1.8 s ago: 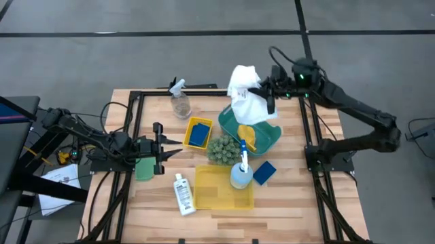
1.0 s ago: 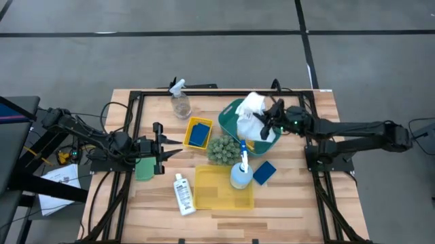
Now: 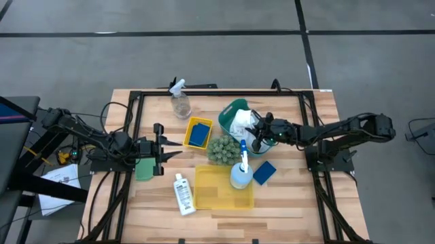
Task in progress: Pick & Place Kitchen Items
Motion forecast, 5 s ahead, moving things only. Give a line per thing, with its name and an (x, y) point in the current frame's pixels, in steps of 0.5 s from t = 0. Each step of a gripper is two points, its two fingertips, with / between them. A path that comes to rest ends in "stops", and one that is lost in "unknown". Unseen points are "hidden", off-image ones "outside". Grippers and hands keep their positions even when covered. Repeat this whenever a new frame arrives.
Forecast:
robot's left gripper: (182, 146)/(182, 151) (182, 146)/(182, 152) (183, 146)/(183, 152) (183, 147)/(183, 152) (182, 137)/(184, 143) (167, 143)/(169, 154) (151, 153)/(152, 163) (149, 156)/(149, 166) (150, 158)/(151, 167) (146, 163)/(148, 172) (146, 166)/(148, 172)
robot's right gripper: (245, 127)/(246, 127) (246, 128)/(247, 126) (245, 129)/(250, 120) (253, 129)/(258, 119) (260, 133)/(263, 121) (262, 136)/(265, 123) stops

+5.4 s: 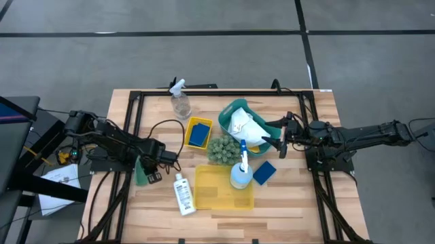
green cloth: (143, 165) (152, 167) (159, 164) (164, 154) (170, 144) (177, 140) (179, 129) (176, 112) (188, 101) (206, 100) (220, 101)
robot's left gripper: (148, 168)/(149, 171) (157, 170)/(157, 170) (159, 169)/(159, 169) (162, 158)/(162, 158) (171, 147)/(171, 147) (174, 145)/(174, 145) (178, 129)/(178, 129) (186, 115)/(186, 115) (198, 108)/(198, 108) (226, 106)/(226, 106) (233, 109)/(233, 109)
robot's right gripper: (262, 136)/(264, 124) (262, 136)/(264, 124) (262, 136)/(264, 123) (262, 136)/(264, 123) (262, 136)/(264, 124) (262, 136)/(265, 123) (263, 131)/(266, 117) (265, 129)/(268, 115) (268, 123)/(271, 108) (260, 123)/(262, 106) (239, 121)/(244, 104)

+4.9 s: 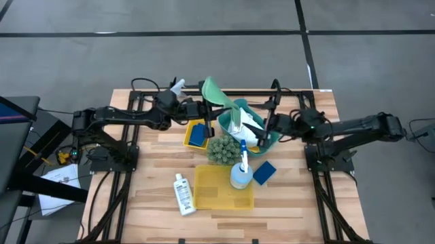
green cloth: (220, 100) (219, 105) (218, 110) (220, 113) (231, 108) (243, 102) (248, 104) (250, 109) (252, 114) (252, 121) (251, 126)
robot's left gripper: (233, 108)/(233, 108) (233, 118)/(233, 118) (231, 122)/(231, 122) (230, 121)/(230, 121) (229, 123)/(229, 125) (220, 139)/(220, 142) (197, 152)/(196, 154) stops
robot's right gripper: (243, 122)/(248, 105) (232, 119)/(237, 102) (234, 123)/(238, 105) (233, 121)/(234, 113) (235, 114)/(235, 114) (256, 102)/(256, 101) (264, 98)/(264, 98) (269, 96)/(269, 96) (257, 105)/(257, 105) (255, 119)/(255, 119) (254, 125)/(254, 125)

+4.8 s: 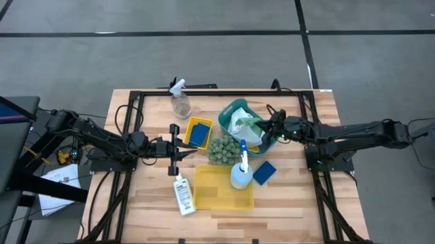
green cloth: (251, 125) (250, 128) (248, 129) (247, 134) stops
robot's left gripper: (197, 149)/(197, 151) (198, 148)/(198, 150) (198, 148)/(198, 150) (199, 148)/(199, 150) (199, 147)/(199, 149) (200, 143)/(200, 148) (193, 116)/(197, 124) (179, 96)/(185, 104) (190, 139)/(190, 149) (183, 152)/(182, 162) (187, 148)/(188, 158)
robot's right gripper: (256, 123)/(256, 123) (252, 126)/(252, 126) (252, 125)/(253, 123) (249, 129)/(254, 121) (252, 126)/(257, 116) (257, 129)/(262, 118) (259, 119)/(266, 108) (269, 106)/(277, 96) (271, 135)/(271, 121) (282, 152)/(281, 136) (280, 156)/(280, 140)

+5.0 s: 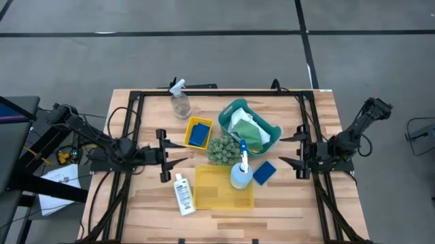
white labelled bottle: (184, 195) (184, 195) (184, 195) (184, 195) (184, 195) (184, 195) (183, 190) (178, 179) (176, 174) stops
robot's left gripper: (187, 148)/(188, 158) (180, 126)/(184, 135) (183, 107)/(188, 115) (188, 124)/(191, 134) (178, 160)/(179, 169) (181, 179)/(180, 186) (182, 180)/(181, 186) (170, 161)/(170, 168) (170, 155)/(173, 159) (160, 154)/(168, 155) (162, 156)/(172, 155)
robot's right gripper: (280, 156)/(280, 140) (283, 139)/(288, 123) (282, 137)/(287, 121) (281, 138)/(285, 122) (285, 141)/(287, 125) (287, 145)/(289, 128) stops

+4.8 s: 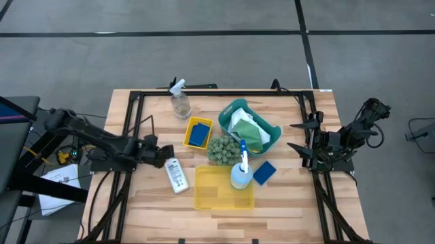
white labelled bottle: (176, 174) (172, 176) (167, 178) (166, 179) (167, 179) (170, 171) (173, 168) (176, 169) (182, 171) (191, 175) (203, 176)
robot's left gripper: (161, 155)/(171, 153) (165, 157)/(173, 156) (167, 158)/(171, 157) (170, 158)/(174, 159) (178, 158)/(181, 160) (177, 151)/(179, 155) (177, 152)/(180, 157) (181, 154)/(183, 159) (184, 159)/(186, 165) (195, 163)/(195, 170) (203, 166)/(202, 173)

